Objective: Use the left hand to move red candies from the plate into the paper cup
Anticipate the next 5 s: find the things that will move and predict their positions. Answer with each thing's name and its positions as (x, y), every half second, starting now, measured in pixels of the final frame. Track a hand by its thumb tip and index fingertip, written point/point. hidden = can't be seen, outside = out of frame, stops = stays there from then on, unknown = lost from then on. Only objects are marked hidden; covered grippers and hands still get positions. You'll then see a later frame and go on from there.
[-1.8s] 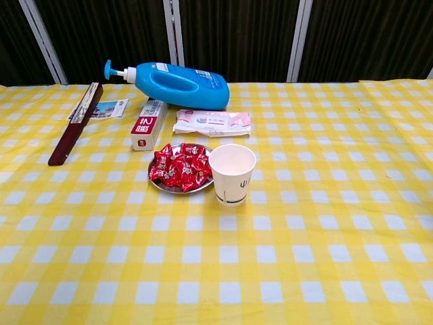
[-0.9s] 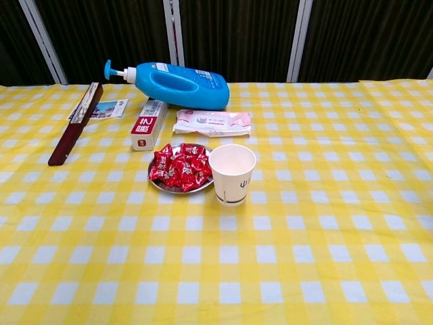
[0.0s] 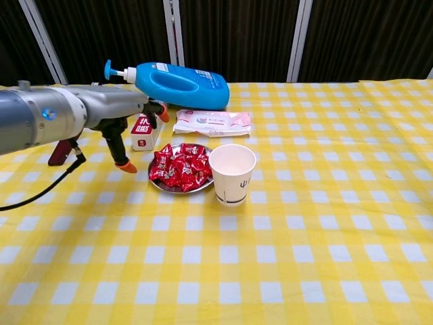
red wrapped candy: (158, 173) (156, 172) (144, 169) (138, 176) stops
red wrapped candy: (175, 173) (176, 174) (178, 176) (176, 160) (189, 133) (215, 133) (227, 151) (231, 167) (229, 173) stops
red wrapped candy: (180, 162) (180, 162) (179, 161) (177, 138) (186, 107) (214, 104) (231, 122) (238, 136) (238, 137) (239, 177) (239, 177)
left robot hand: (135, 171)/(166, 121) (168, 179)/(188, 145) (175, 183)/(187, 157) (176, 157)/(183, 139) (186, 126)/(194, 109) (214, 126)/(222, 110) (227, 144)/(238, 128) (233, 157)/(244, 141) (233, 158)/(244, 142) (229, 156)/(237, 144) (188, 141)/(203, 114)

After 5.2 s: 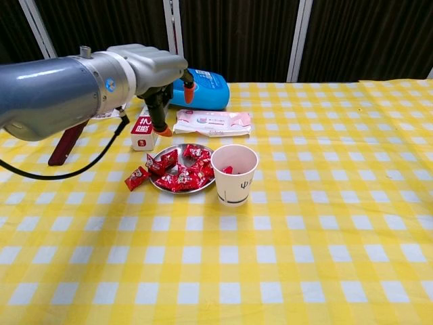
red wrapped candy: (183, 177) (183, 177) (183, 177) (186, 175) (183, 165) (187, 151) (215, 142) (232, 151) (226, 165) stops
left robot hand: (171, 135)/(189, 102) (158, 167)/(175, 133) (175, 181)/(193, 150) (180, 185)/(192, 162) (178, 174)/(185, 159) (181, 159)/(188, 145) (208, 149)/(215, 134) (227, 156)/(236, 139) (224, 158)/(235, 137) (196, 152)/(210, 122) (184, 175)/(198, 145)

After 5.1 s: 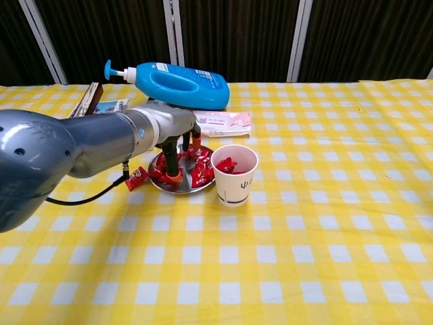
red wrapped candy: (196, 152) (197, 159) (184, 173) (181, 151) (210, 136) (234, 158) stops
red wrapped candy: (199, 170) (197, 170) (188, 171) stops
left robot hand: (181, 179)/(196, 150) (196, 185)/(208, 158) (193, 174)/(195, 163) (193, 148)/(192, 139) (224, 134)/(223, 123) (248, 159)/(250, 146) (225, 151)/(234, 126) (186, 141)/(198, 110) (137, 168)/(144, 143) (130, 182)/(137, 160) (139, 186)/(144, 169)

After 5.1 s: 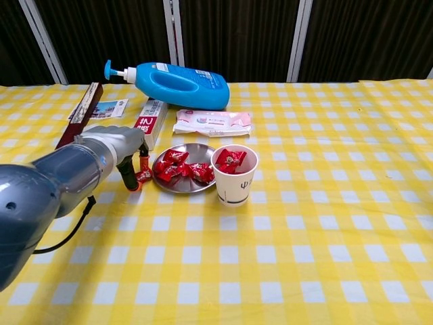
red wrapped candy: (143, 176) (143, 154) (191, 139) (215, 142) (229, 150) stops
red wrapped candy: (204, 175) (206, 174) (206, 174) (206, 174) (206, 174) (206, 174) (206, 174) (206, 174) (207, 174) (210, 168) (204, 147)
left robot hand: (141, 187)/(145, 171) (141, 163)/(143, 150) (187, 148)/(190, 134) (211, 156)/(215, 136) (224, 167)/(231, 141) (209, 153)/(224, 113) (186, 151)/(201, 115) (187, 164)/(198, 136) (201, 178)/(211, 152) (207, 177)/(214, 158) (195, 156)/(196, 146)

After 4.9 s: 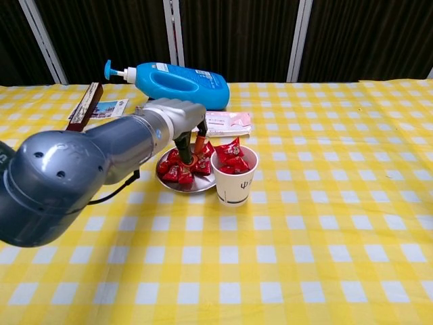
red wrapped candy: (204, 152) (202, 127) (236, 119) (249, 136) (246, 162) (242, 167) stops
red wrapped candy: (186, 174) (194, 180) (194, 180) (194, 180) (194, 180) (194, 180) (194, 180) (194, 180) (194, 178) (193, 161) (217, 135)
left robot hand: (196, 161)/(197, 152) (194, 133)/(194, 125) (226, 126)/(226, 118) (238, 144)/(240, 132) (234, 165)/(240, 148) (233, 136)/(240, 110) (178, 135)/(186, 111) (175, 169)/(183, 147) (181, 182)/(187, 165) (187, 167)/(187, 156) (211, 140)/(211, 130)

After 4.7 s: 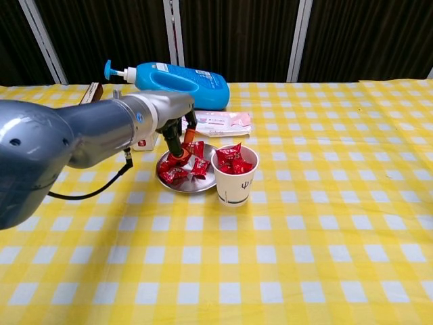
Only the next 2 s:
red wrapped candy: (193, 149) (233, 126) (238, 154) stops
left robot hand: (189, 154)/(187, 144) (226, 131)/(226, 121) (229, 164)/(235, 144) (246, 142)/(252, 119) (186, 106)/(197, 68)

